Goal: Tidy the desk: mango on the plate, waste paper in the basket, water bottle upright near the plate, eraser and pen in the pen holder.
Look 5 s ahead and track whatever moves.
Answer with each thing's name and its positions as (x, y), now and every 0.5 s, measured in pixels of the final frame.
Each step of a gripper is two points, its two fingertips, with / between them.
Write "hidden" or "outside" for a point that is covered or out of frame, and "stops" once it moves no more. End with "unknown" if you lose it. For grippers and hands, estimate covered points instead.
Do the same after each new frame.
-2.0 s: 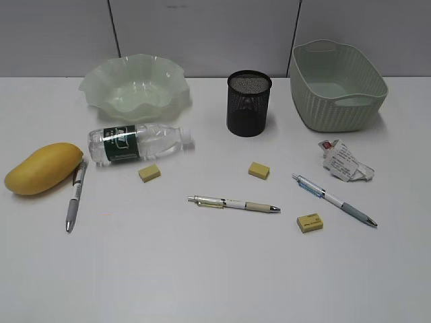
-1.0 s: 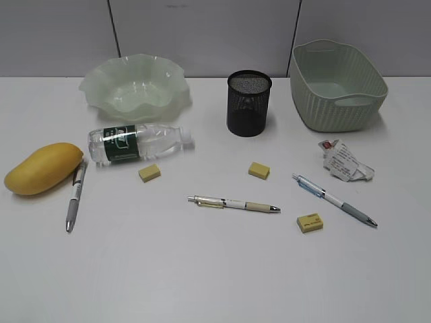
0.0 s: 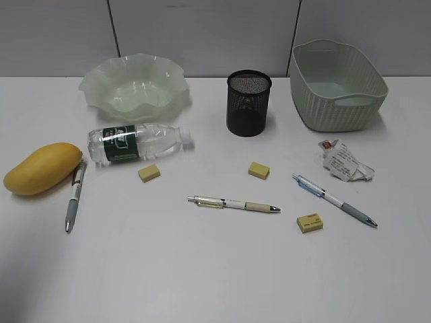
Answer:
yellow mango: (43, 169) (43, 169) (43, 169) (43, 169) (42, 169) (39, 148) (46, 45) (97, 40) (129, 70) (140, 82) (145, 87)
robot's left gripper: outside outside outside/(25, 172) (10, 164)/(41, 180) (23, 171)/(49, 183) (13, 164)/(40, 176) (21, 62)/(54, 69) (87, 41)/(116, 38) (117, 84)/(144, 82) (110, 51)/(140, 49) (108, 58)/(135, 60)

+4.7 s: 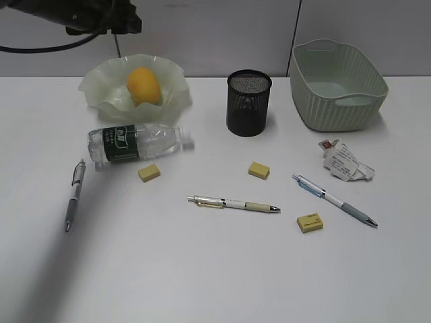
crumpled waste paper: (345, 161) (345, 161) (345, 161) (345, 161) (345, 161) (345, 161) (345, 161) (345, 161) (346, 161) (351, 152) (357, 143)
robot's left gripper: (108, 28)/(138, 27) (96, 87)/(122, 89) (51, 105)/(80, 109) (9, 183)/(38, 188) outside outside stops
robot's right gripper: outside outside outside outside outside outside (430, 130)/outside (376, 140)/(409, 138) (319, 133)/(358, 125) (317, 157)/(352, 149) (332, 160)/(340, 158)

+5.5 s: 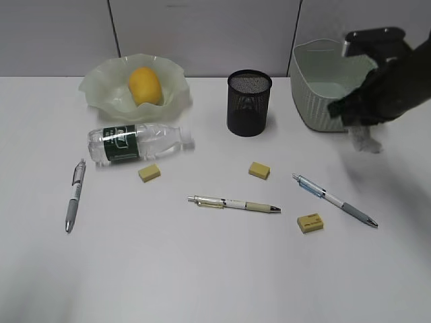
crumpled waste paper: (362, 135) (348, 122) (334, 108) (320, 95) stops
robot's left gripper: outside outside outside outside outside outside outside outside outside outside outside/(0, 128)
robot's right gripper: (349, 117)/(352, 117) outside (333, 18)/(336, 17) (315, 33)/(345, 29) (328, 43)/(360, 39) (346, 75)/(381, 73) (389, 74)/(430, 73) outside outside outside outside

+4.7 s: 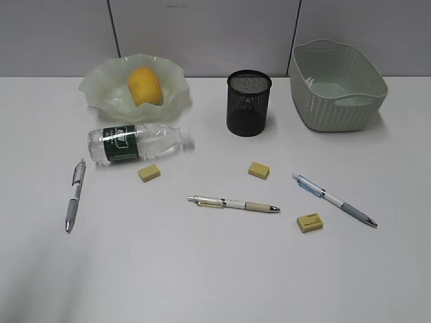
robot's left gripper: outside outside/(21, 120) (51, 93)/(74, 104) (90, 106)/(109, 120) (116, 121)/(132, 142) (124, 120)/(135, 143) (130, 129)/(140, 153) (137, 132)/(148, 155) (135, 132)/(148, 152) (143, 133)/(158, 149) (138, 136)/(153, 151)

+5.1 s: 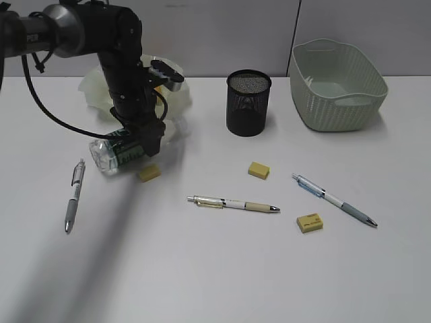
clear water bottle with green label: (137, 143) (142, 118) (109, 83) (62, 63) (15, 67) (11, 76) (31, 82) (49, 93) (57, 102) (59, 105) (61, 107)
robot's left gripper: (137, 137)/(152, 152) (146, 113)/(163, 125) (135, 58)/(158, 68) (59, 45)/(89, 51) outside/(20, 59) outside/(21, 65) (20, 83)/(53, 79) (38, 99)/(69, 96) (52, 99)/(81, 96) (55, 100)/(84, 97) (51, 105)/(84, 100)

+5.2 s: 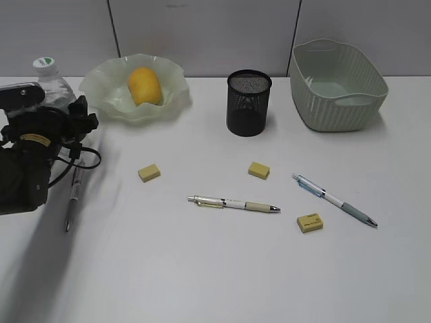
robot's left gripper: (50, 107)/(84, 102) (49, 111)/(86, 107) (43, 123)/(83, 121) (35, 120)/(75, 120) outside/(37, 191) outside/(13, 225) outside outside outside stops
robot's right gripper: outside outside outside outside outside (219, 44)/outside outside (407, 142)/outside (333, 179)/(360, 161) (331, 195)/(347, 180) (325, 202)/(338, 189)

